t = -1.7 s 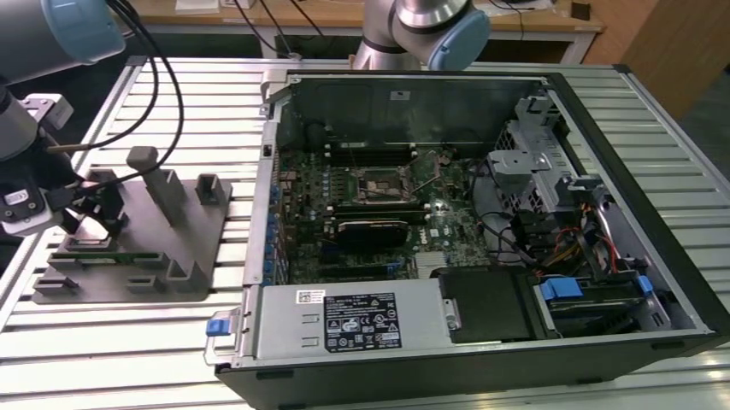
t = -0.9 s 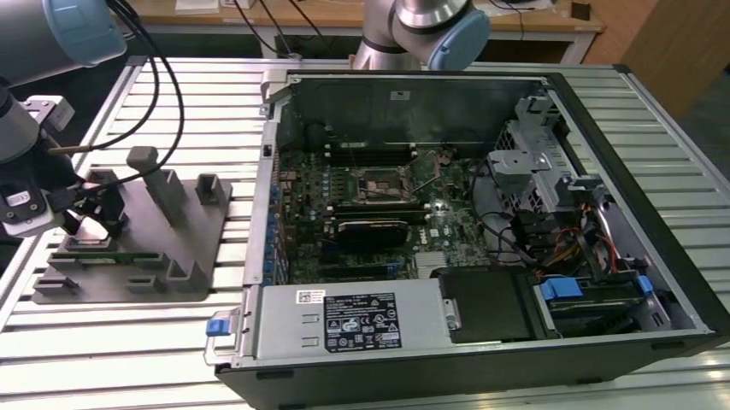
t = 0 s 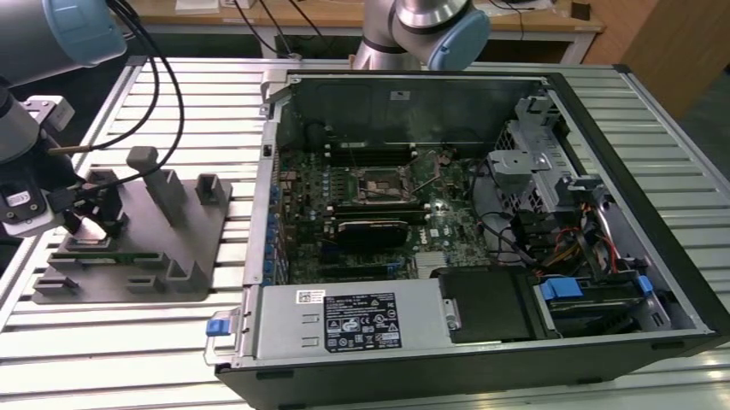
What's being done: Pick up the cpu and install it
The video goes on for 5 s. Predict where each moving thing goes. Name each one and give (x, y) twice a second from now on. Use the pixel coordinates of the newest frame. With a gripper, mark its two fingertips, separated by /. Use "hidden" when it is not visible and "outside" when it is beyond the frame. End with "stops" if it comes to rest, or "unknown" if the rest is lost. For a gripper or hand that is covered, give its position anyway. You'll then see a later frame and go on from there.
silver square CPU: (91, 232) (91, 232) (89, 230) (86, 227) (84, 224) (81, 221) (79, 218) (76, 214) (73, 210) (70, 207) (67, 203)
gripper: (115, 230)/(84, 230) (115, 230)/(84, 230) (113, 228)/(82, 228) (111, 226)/(80, 225) (109, 223)/(77, 223) (106, 220)/(75, 220) (104, 217)/(72, 217) (102, 214)/(69, 214) (99, 211)/(67, 210) (97, 208)/(64, 207) (94, 204)/(61, 204)

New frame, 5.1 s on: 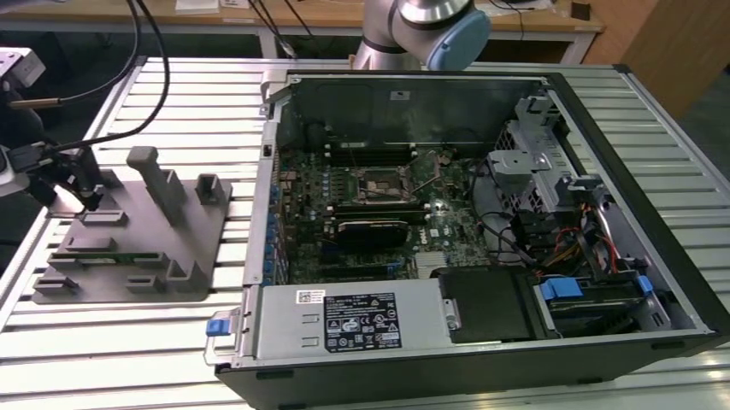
silver square CPU: (66, 203) (62, 198) (58, 194) (54, 189) (49, 185) (44, 179) (38, 173) (33, 167) (27, 162) (23, 157) (16, 150)
gripper: (94, 203)/(60, 203) (91, 199)/(57, 199) (87, 195)/(53, 194) (83, 190)/(48, 190) (79, 185)/(44, 185) (75, 181)/(40, 180) (70, 174)/(34, 174) (65, 168)/(28, 167) (61, 163)/(23, 163) (58, 159)/(19, 158) (53, 153)/(14, 152)

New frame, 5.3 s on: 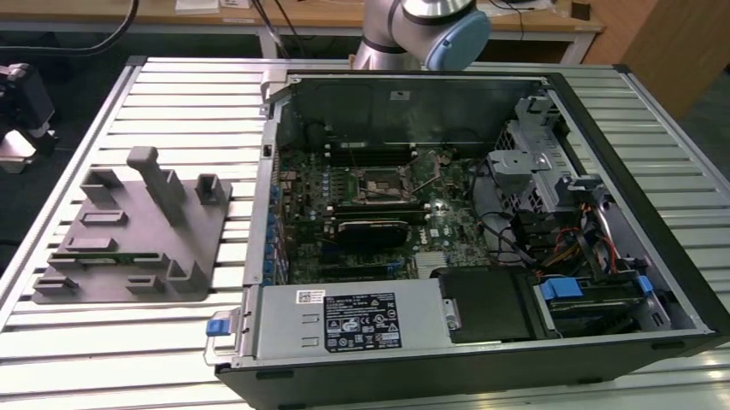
silver square CPU: (13, 146) (6, 137) (2, 129) (1, 126) (1, 122) (0, 118) (6, 118) (12, 117) (18, 117) (24, 116) (31, 116)
gripper: (49, 148)/(9, 147) (42, 140)/(1, 139) (33, 130)/outside (26, 121)/outside (26, 121)/outside (27, 120)/outside (34, 120)/outside (44, 120)/(1, 120) (52, 120)/(9, 120) (60, 120)/(18, 120) (70, 120)/(28, 120)

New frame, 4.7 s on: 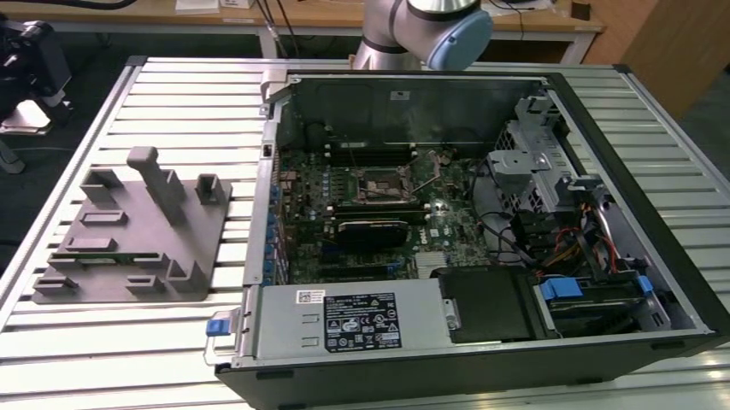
silver square CPU: (26, 116) (34, 116) (42, 116) (51, 116) (59, 116) (68, 116) (79, 116) (90, 116) (103, 116) (115, 116) (127, 116)
gripper: (65, 120)/(22, 120) (74, 120)/(31, 120) (80, 120)/(38, 120) (87, 120)/(45, 120) (95, 120)/(52, 120) (103, 120)/(61, 120) (113, 120)/(71, 120) (124, 120)/(82, 120) (135, 120)/(94, 120) (146, 120)/(104, 119) (157, 120)/(116, 119)

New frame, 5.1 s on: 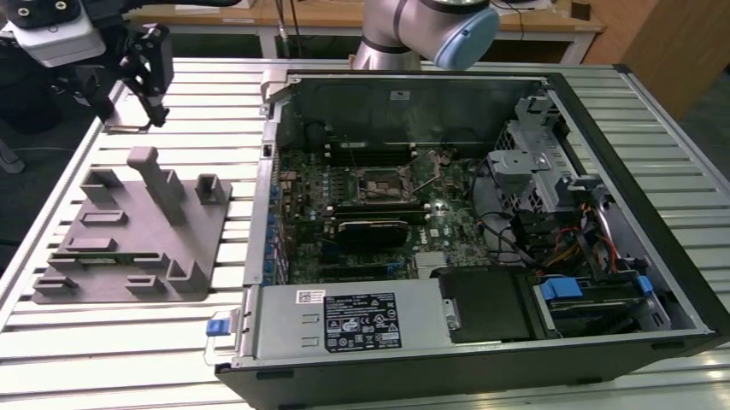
silver square CPU: (129, 116) (143, 115) (156, 115) (169, 115) (180, 115) (194, 115) (209, 115) (224, 115) (237, 115) (251, 115) (265, 115)
gripper: (160, 120)/(118, 119) (172, 120)/(131, 119) (184, 120)/(143, 119) (196, 120)/(155, 119) (209, 120)/(168, 119) (222, 120)/(181, 119) (236, 120)/(195, 119) (249, 120)/(208, 119) (263, 120)/(222, 119) (277, 120)/(236, 119) (290, 120)/(250, 119)

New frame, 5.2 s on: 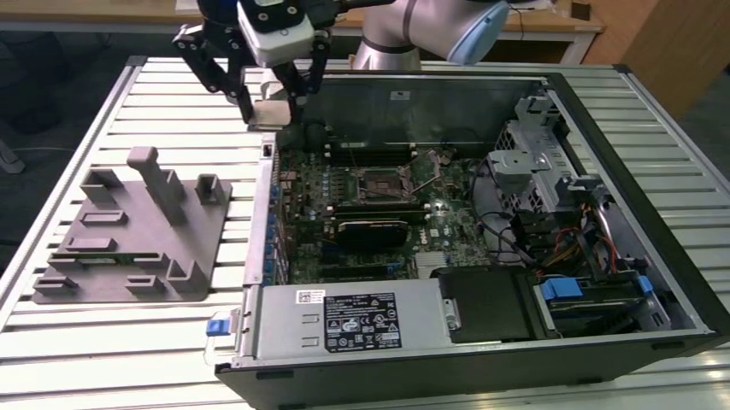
silver square CPU: (270, 115) (284, 115) (298, 115) (312, 115) (325, 115) (338, 116) (349, 119) (358, 124) (363, 129) (369, 134) (373, 138)
gripper: (296, 120)/(255, 119) (309, 120)/(269, 119) (323, 120)/(283, 119) (335, 120)/(295, 119) (348, 120)/(308, 119) (362, 120)/(323, 119) (372, 123)/(333, 123) (377, 129)/(339, 128) (383, 134)/(345, 133) (388, 139)/(351, 139) (394, 144)/(357, 144)

